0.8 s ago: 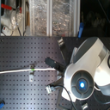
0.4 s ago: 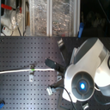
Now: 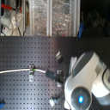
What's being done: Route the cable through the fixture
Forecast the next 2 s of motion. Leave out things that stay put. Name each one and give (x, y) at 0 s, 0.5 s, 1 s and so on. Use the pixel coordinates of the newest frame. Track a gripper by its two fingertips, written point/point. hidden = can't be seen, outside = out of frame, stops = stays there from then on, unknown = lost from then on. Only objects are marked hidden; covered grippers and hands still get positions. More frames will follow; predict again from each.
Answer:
white cable with green marker: (45, 72) (41, 72) (41, 73) (37, 70) (36, 71)
robot's right gripper: (68, 78)/(68, 77) (64, 79)/(64, 77) (62, 80)/(62, 79) (58, 77)/(58, 76) (56, 77)/(56, 76)

